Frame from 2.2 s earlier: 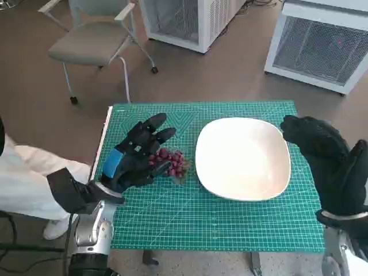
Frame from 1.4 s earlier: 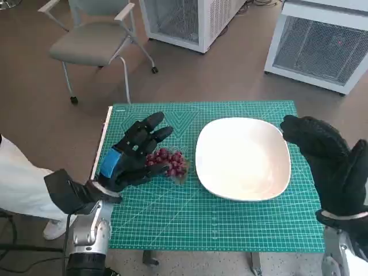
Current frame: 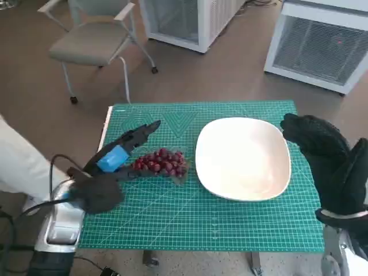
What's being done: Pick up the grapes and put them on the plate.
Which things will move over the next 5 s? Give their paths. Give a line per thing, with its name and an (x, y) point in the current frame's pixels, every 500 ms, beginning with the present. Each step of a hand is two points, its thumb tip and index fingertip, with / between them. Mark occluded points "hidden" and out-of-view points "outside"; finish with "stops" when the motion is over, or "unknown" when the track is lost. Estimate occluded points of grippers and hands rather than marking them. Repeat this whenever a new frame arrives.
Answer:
left black-gloved robot hand: (154, 173)/(160, 122) (149, 181)/(162, 137) (156, 181)/(168, 143) (161, 178)/(171, 141) (164, 175)/(173, 138) (165, 174)/(174, 140) (165, 174)/(174, 143) (165, 174)/(175, 144) stops
right black-gloved robot hand: (363, 139)/(286, 116) (361, 139)/(285, 117) (361, 140)/(285, 118) (359, 141)/(284, 119) (359, 141)/(283, 119) (362, 143)/(285, 120) (365, 145)/(288, 121) stops

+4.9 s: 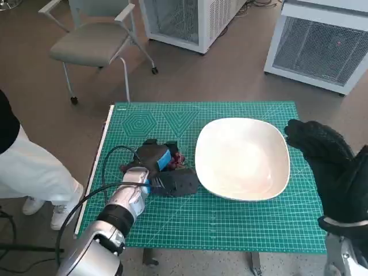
bunch of red grapes: (158, 164) (157, 164) (157, 164) (158, 162) (162, 148) (161, 143) (162, 137) (178, 138) (205, 138) (236, 140) (242, 144)
left black-gloved robot hand: (166, 173)/(176, 147) (166, 172)/(176, 147) (166, 172)/(175, 147) (166, 169)/(176, 144) (171, 157)/(182, 127) (169, 155)/(184, 121) (168, 152)/(188, 113) (185, 153)/(205, 114) (213, 153)/(234, 114) (244, 155)/(266, 116) (250, 159)/(272, 122)
right black-gloved robot hand: (367, 146)/(290, 121) (367, 147)/(290, 122) (366, 147)/(290, 122) (366, 147)/(290, 122) (365, 147)/(289, 122) (364, 147)/(288, 122) (363, 147)/(287, 122) (364, 148)/(288, 123) (365, 149)/(289, 124) (367, 153)/(291, 125) (367, 155)/(294, 126)

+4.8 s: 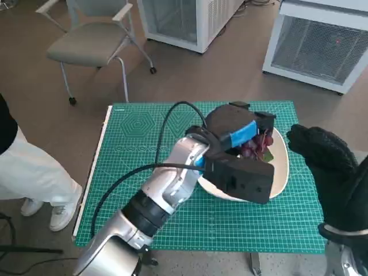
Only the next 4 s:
bunch of red grapes: (241, 143) (243, 146) (246, 156) (249, 163) stops
left black-gloved robot hand: (250, 158)/(272, 121) (250, 160)/(272, 125) (248, 164)/(270, 132) (246, 165)/(271, 130) (238, 160)/(266, 119) (210, 153)/(223, 113) (188, 150)/(194, 112) (172, 150)/(179, 113) (159, 151)/(167, 113)
right black-gloved robot hand: (367, 155)/(293, 126) (367, 156)/(294, 126) (367, 157)/(295, 127) (367, 156)/(295, 127) (367, 154)/(293, 127) (367, 153)/(291, 126) (367, 151)/(291, 124) (367, 148)/(292, 123) (367, 145)/(293, 121)

